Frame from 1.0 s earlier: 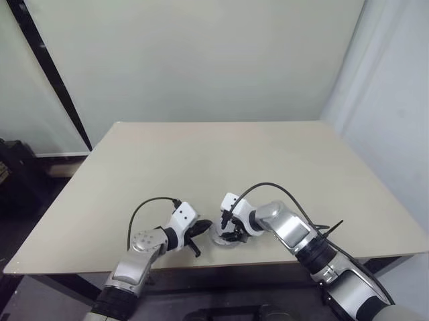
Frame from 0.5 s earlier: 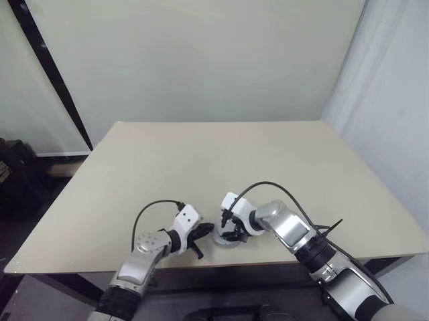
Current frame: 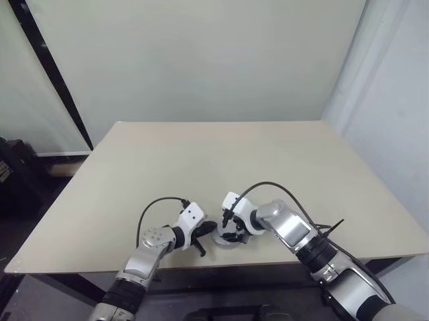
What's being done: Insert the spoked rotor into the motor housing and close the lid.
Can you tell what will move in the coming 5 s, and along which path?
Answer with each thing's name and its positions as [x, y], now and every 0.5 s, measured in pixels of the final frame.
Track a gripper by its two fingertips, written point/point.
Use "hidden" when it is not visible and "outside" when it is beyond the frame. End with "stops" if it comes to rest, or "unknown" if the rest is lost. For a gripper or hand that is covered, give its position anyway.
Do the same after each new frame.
grey round motor housing with lid: [227, 232] [227, 232] [227, 232] [227, 232] [225, 233] [224, 234] [219, 234] [216, 234] [210, 231] [210, 218] [208, 209]
left gripper: [217, 224]/[214, 230] [217, 224]/[214, 230] [218, 224]/[215, 230] [219, 223]/[215, 230] [218, 222]/[214, 229] [217, 222]/[213, 229] [212, 221]/[208, 228] [207, 224]/[201, 219] [197, 217]/[182, 213] [198, 208]/[191, 213] [201, 202]/[199, 211]
right gripper: [221, 236]/[224, 222] [223, 230]/[230, 217] [230, 208]/[246, 205] [231, 215]/[245, 224] [229, 218]/[242, 229] [227, 221]/[239, 233] [225, 227]/[231, 236] [223, 229]/[228, 236] [219, 228]/[224, 234] [219, 215]/[222, 222] [217, 208]/[220, 215]

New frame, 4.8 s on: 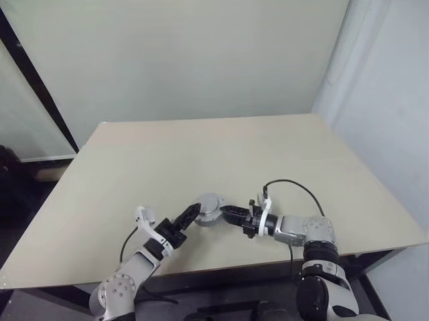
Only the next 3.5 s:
grey round motor housing with lid: [210, 209] [204, 209] [200, 209] [198, 207] [177, 202] [148, 200] [144, 206] [140, 211]
left gripper: [200, 203]/[198, 212] [201, 200]/[200, 210] [201, 196]/[200, 208] [197, 195]/[197, 207] [177, 190]/[178, 203] [150, 187]/[151, 201] [145, 191]/[146, 207] [140, 194]/[140, 213]
right gripper: [219, 208]/[222, 215] [215, 207]/[218, 215] [210, 206]/[214, 214] [207, 200]/[215, 210] [207, 198]/[219, 198] [208, 207]/[224, 191] [208, 211]/[224, 193] [208, 215]/[223, 195]

